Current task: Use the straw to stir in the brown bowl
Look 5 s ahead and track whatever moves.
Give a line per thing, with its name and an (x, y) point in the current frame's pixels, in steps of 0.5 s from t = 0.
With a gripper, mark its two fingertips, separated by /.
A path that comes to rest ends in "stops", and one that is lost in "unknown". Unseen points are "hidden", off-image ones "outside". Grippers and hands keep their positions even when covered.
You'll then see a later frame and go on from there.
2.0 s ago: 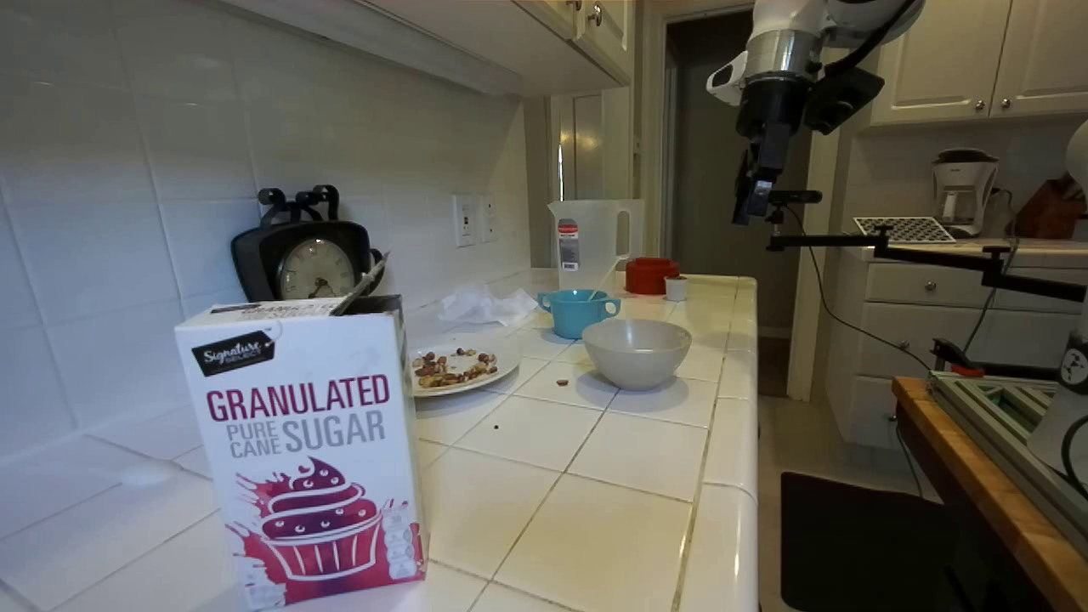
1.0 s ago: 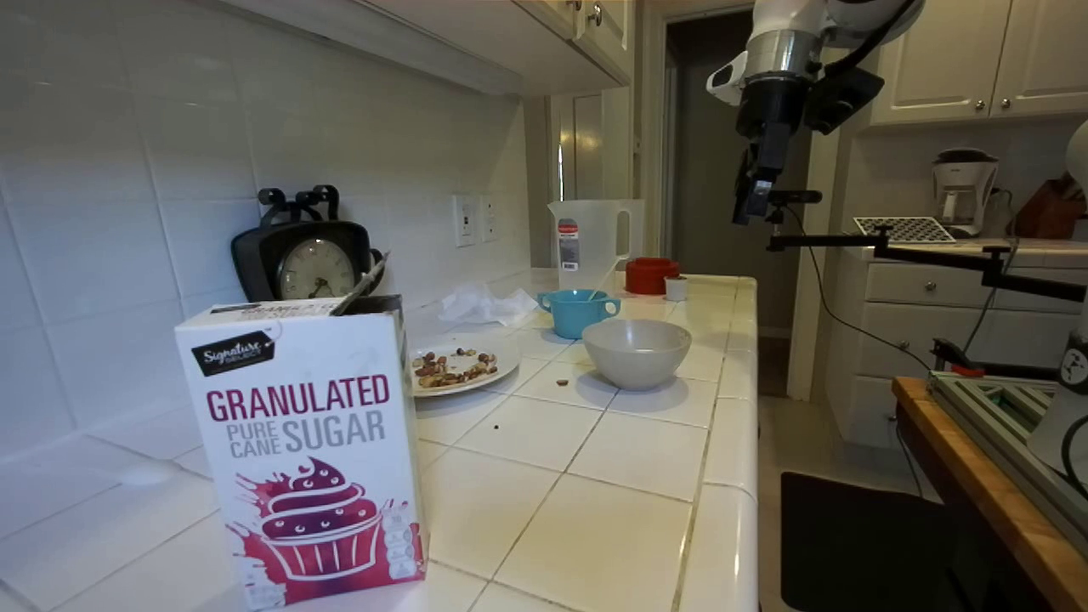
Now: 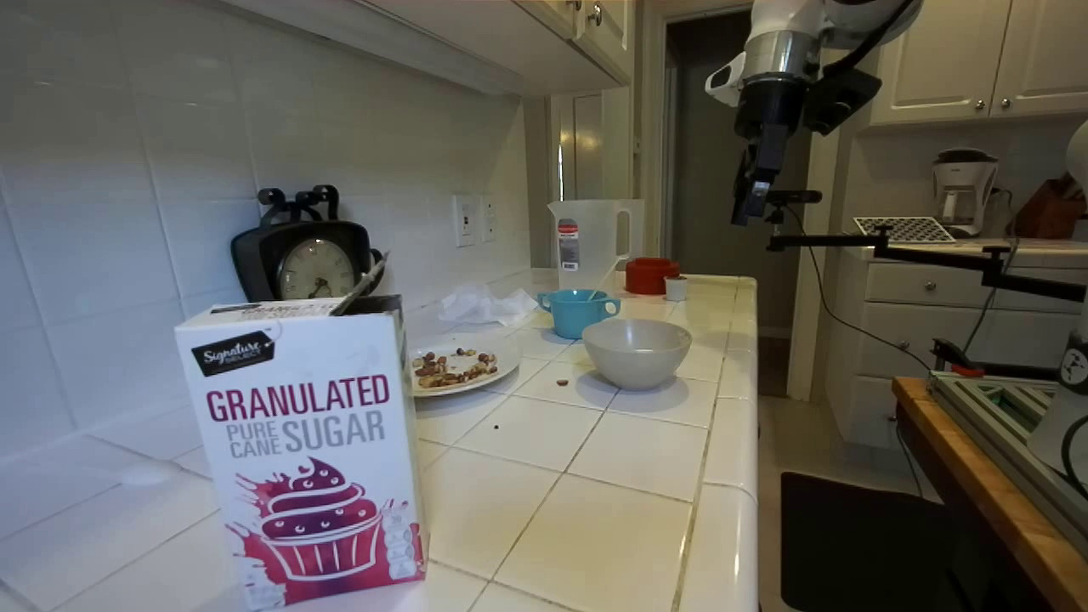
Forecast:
gripper: (737, 226)/(751, 219) (737, 226)/(751, 219) (737, 226)/(751, 219) (735, 224)/(748, 217) (709, 214)/(709, 204) (684, 225)/(674, 211) (677, 228)/(663, 207) (662, 234)/(643, 211) (654, 251)/(633, 228) (638, 251)/(617, 230) (626, 257)/(606, 237)

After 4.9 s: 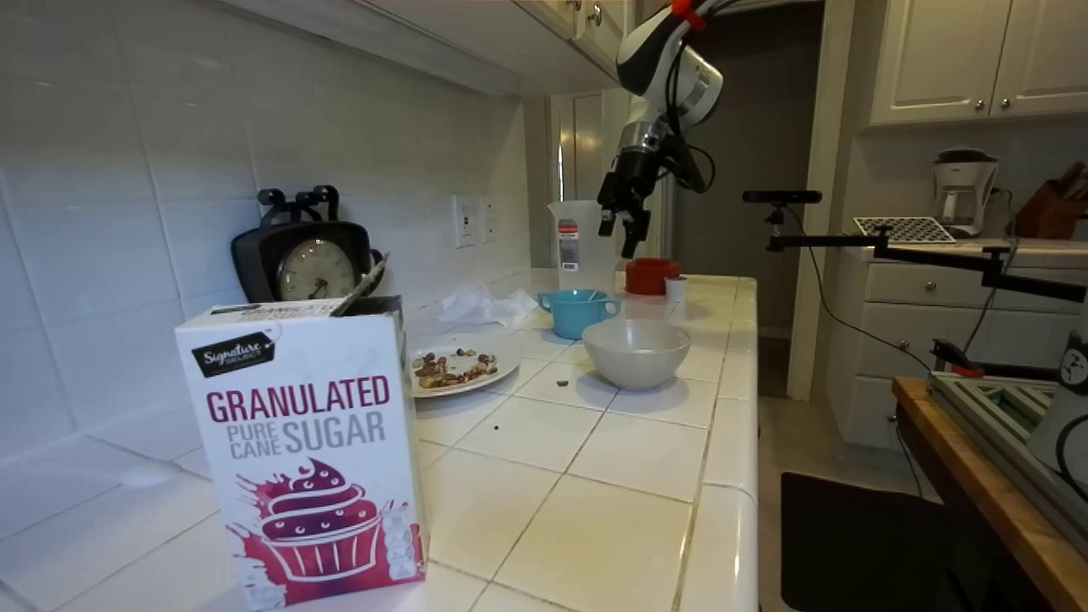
gripper: (626, 258)/(606, 238) (626, 258)/(606, 240) (621, 270)/(601, 254) (606, 270)/(586, 257) (600, 272)/(585, 263) (605, 272)/(589, 263) (618, 268)/(603, 259) (616, 270)/(608, 265) (613, 269)/(607, 265) (609, 267)/(608, 266) (613, 261)/(600, 254)

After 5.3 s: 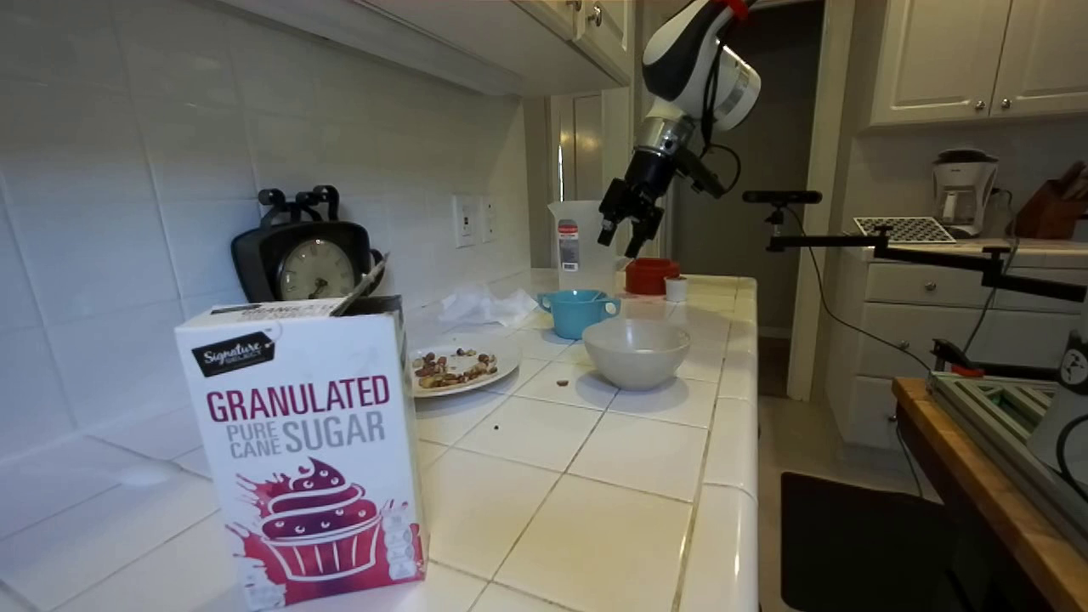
gripper: (628, 257)/(604, 246) (665, 277)/(638, 264) (662, 264)/(630, 243) (649, 259)/(612, 233) (667, 266)/(630, 242) (659, 270)/(625, 247) (645, 268)/(613, 247) (635, 268)/(611, 254) (627, 272)/(617, 266) (619, 271)/(618, 270) (613, 264)/(612, 263)

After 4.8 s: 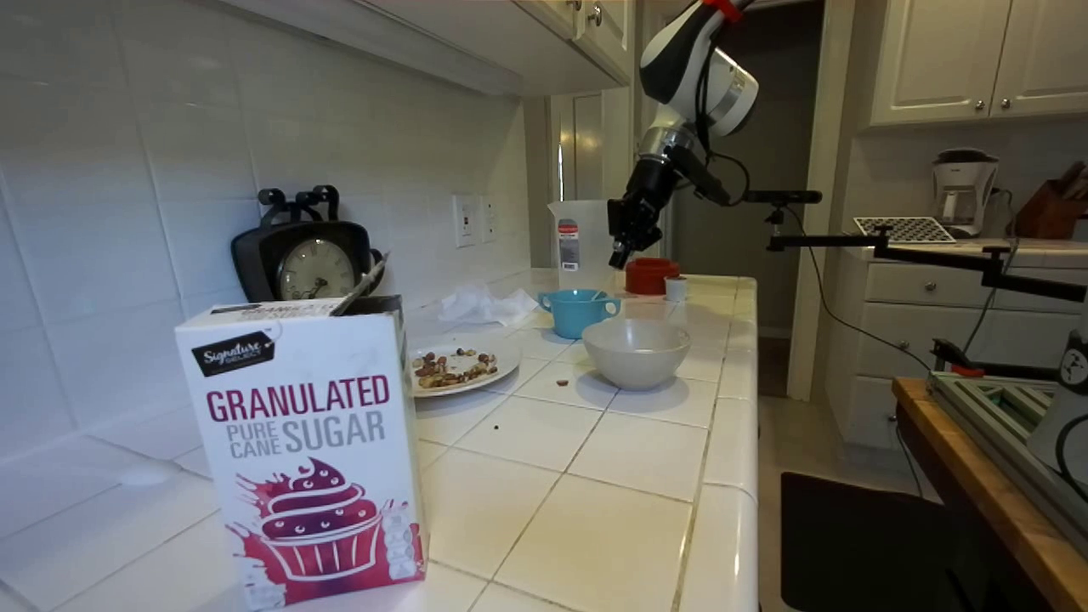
white straw: (597, 294) (601, 277) (606, 260) (614, 239) (619, 220) (627, 226) (646, 249) (664, 272) (672, 297) (670, 311) (660, 313)
gripper: (616, 268)/(615, 268) (602, 253)/(601, 253) (609, 237)/(608, 236) (635, 202)/(634, 201) (641, 180)/(640, 179) (642, 185)/(641, 184) (663, 203)/(662, 202) (680, 227)/(680, 227) (684, 254)/(683, 253) (684, 266)/(683, 265) (665, 269)/(664, 269)

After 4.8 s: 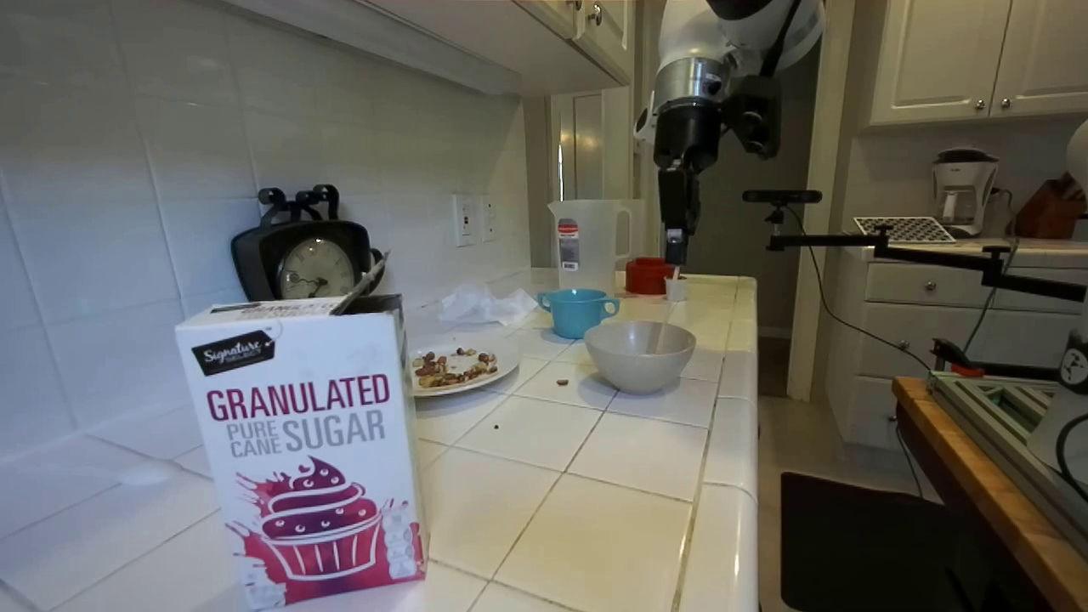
white straw: (665, 313) (652, 313) (642, 313) (654, 316) (655, 318) (652, 317) (656, 316) (657, 314) (655, 309) (663, 315) (668, 316)
gripper: (674, 267)/(674, 266) (652, 272)/(652, 272) (654, 269)/(653, 269) (667, 264)/(666, 264) (666, 269)/(666, 269) (661, 270)/(660, 269) (671, 269)/(671, 268) (668, 265)/(668, 265) (665, 263)/(664, 262) (673, 266)/(673, 265) (675, 266)/(675, 266)

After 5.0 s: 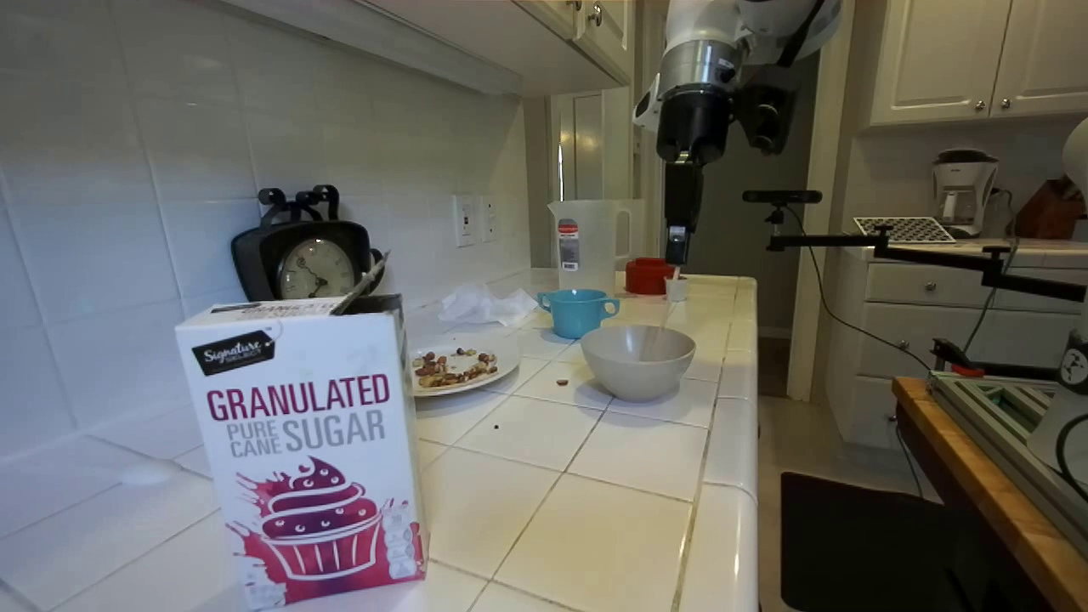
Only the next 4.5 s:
white straw: (668, 316) (646, 317) (643, 311) (632, 265) (624, 238) (620, 240) (611, 257) (599, 277) (605, 291) (605, 291)
gripper: (675, 266)/(675, 266) (655, 270)/(655, 269) (654, 265)/(654, 264) (648, 222)/(647, 221) (646, 192)/(645, 191) (646, 198)/(645, 197) (634, 227)/(633, 226) (625, 246)/(621, 243) (629, 247)/(605, 231) (651, 219)/(622, 206)

